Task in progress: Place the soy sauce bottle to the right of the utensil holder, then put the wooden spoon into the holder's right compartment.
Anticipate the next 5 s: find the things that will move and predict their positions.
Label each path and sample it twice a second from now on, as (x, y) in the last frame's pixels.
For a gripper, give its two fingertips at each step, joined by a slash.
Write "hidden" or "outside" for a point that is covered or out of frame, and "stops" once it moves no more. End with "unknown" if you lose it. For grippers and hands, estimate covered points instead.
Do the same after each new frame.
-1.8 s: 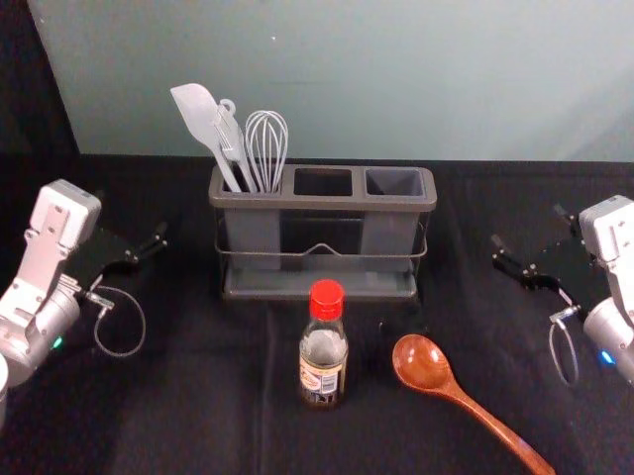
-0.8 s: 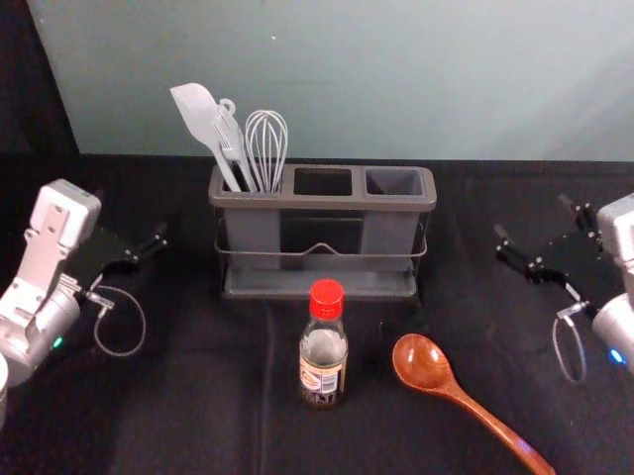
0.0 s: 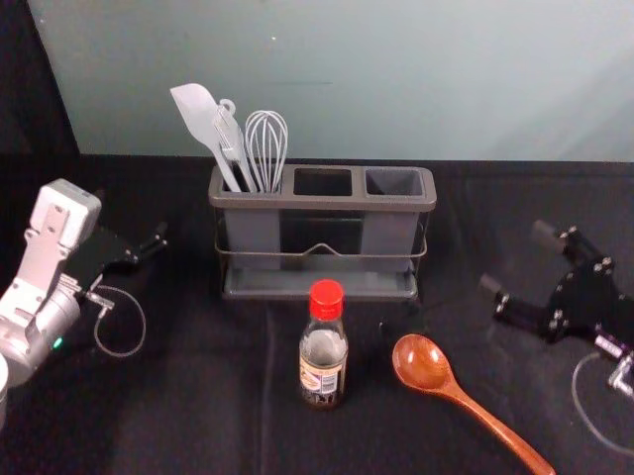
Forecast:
soy sauce bottle with red cap: (323, 348) (323, 348) (323, 348) (323, 348) (323, 348) (323, 350) (324, 351) (342, 342) (421, 318) (480, 282) (487, 252)
robot's right gripper: (485, 282)/(535, 230) (410, 352)/(440, 286) (358, 362)/(383, 295) (324, 348)/(349, 282) (307, 345)/(333, 280) (310, 334)/(329, 288) (316, 323)/(327, 297) (331, 312)/(341, 286) (425, 290)/(437, 266) (498, 249)/(512, 230) (493, 209)/(509, 192)

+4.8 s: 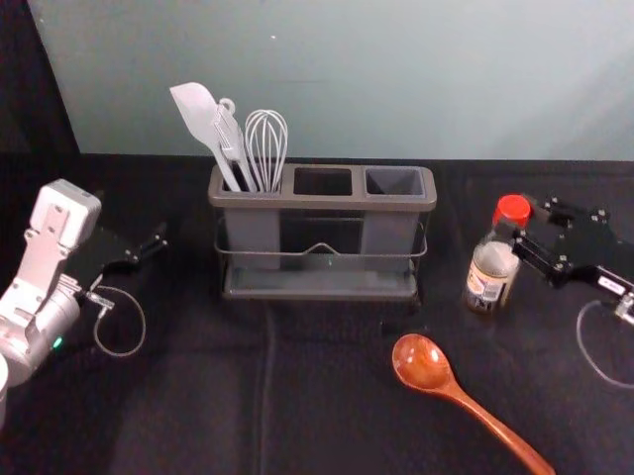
soy sauce bottle with red cap: (496, 258) (476, 245) (464, 237) (461, 236) stops
robot's right gripper: (501, 226)/(517, 208) (478, 203)/(494, 187) (470, 200)/(486, 185) (464, 200)/(480, 186) (462, 202)/(477, 188) (455, 208)/(483, 183) (450, 213)/(490, 179) (460, 202)/(501, 167) (476, 209)/(518, 166) (424, 350)/(458, 299) (412, 385)/(446, 338)

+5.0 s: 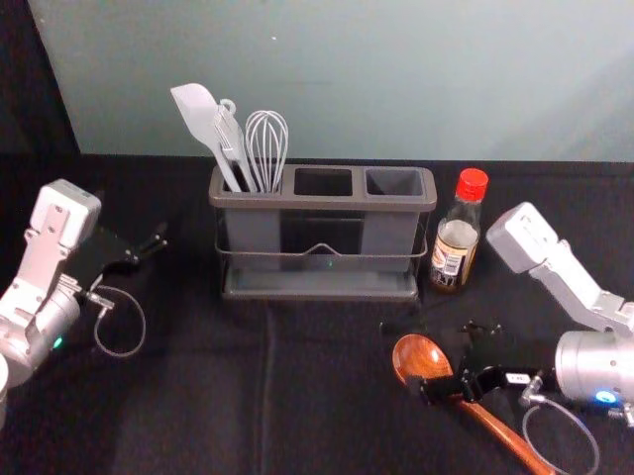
wooden spoon: (459, 396) (459, 396) (459, 396) (459, 396) (459, 396) (459, 395) (458, 389) (456, 341) (454, 239) (439, 148) (417, 65)
robot's right gripper: (412, 386)/(445, 339) (411, 389)/(443, 341) (404, 386)/(436, 339) (398, 385)/(430, 339) (395, 384)/(427, 339) (395, 384)/(426, 340) (397, 380)/(424, 343) (392, 339)/(421, 300) (396, 216)/(437, 178) (392, 115)/(444, 80) (368, 27)/outside

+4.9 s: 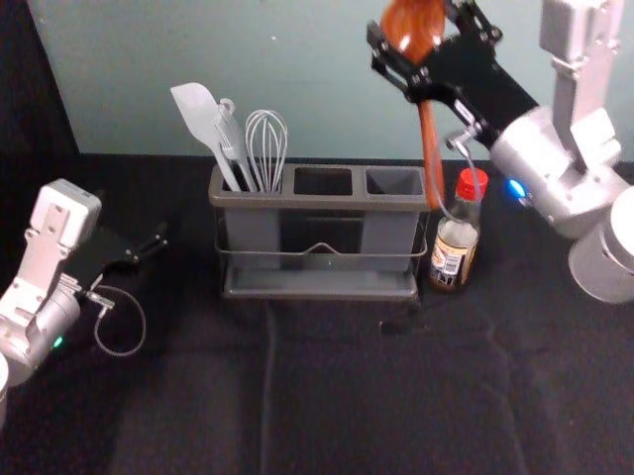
wooden spoon: (420, 69) (398, 37) (381, 36) (380, 43) (382, 43) (379, 48) (379, 68) (382, 93) (382, 119) (382, 140) (382, 158)
robot's right gripper: (371, 33)/outside outside outside (334, 7)/outside outside (330, 6)/outside (333, 29)/(389, 0) (336, 59)/(390, 32) (337, 87)/(388, 61) (339, 113)/(388, 87) (340, 128)/(389, 103)

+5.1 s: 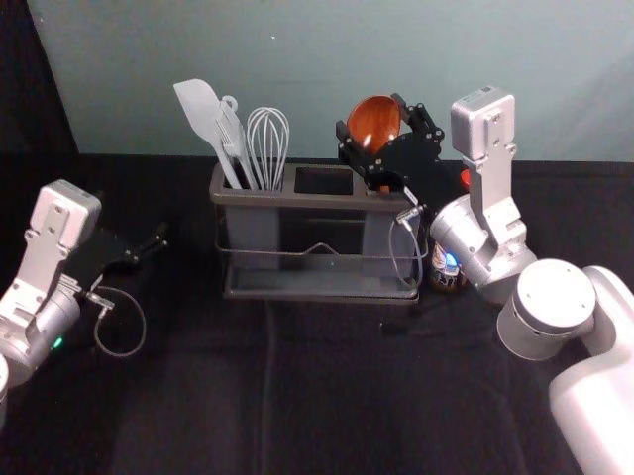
wooden spoon: (382, 160) (385, 165) (387, 172) (380, 175) stops
robot's right gripper: (340, 129)/(390, 104) (344, 134)/(395, 108) (346, 141)/(396, 115) (341, 144)/(401, 113) (341, 143)/(401, 112) (345, 113)/(409, 77) (381, 119)/(445, 79) (441, 176)/(501, 135) (455, 248)/(507, 214) (455, 283)/(503, 257) (448, 280)/(496, 253)

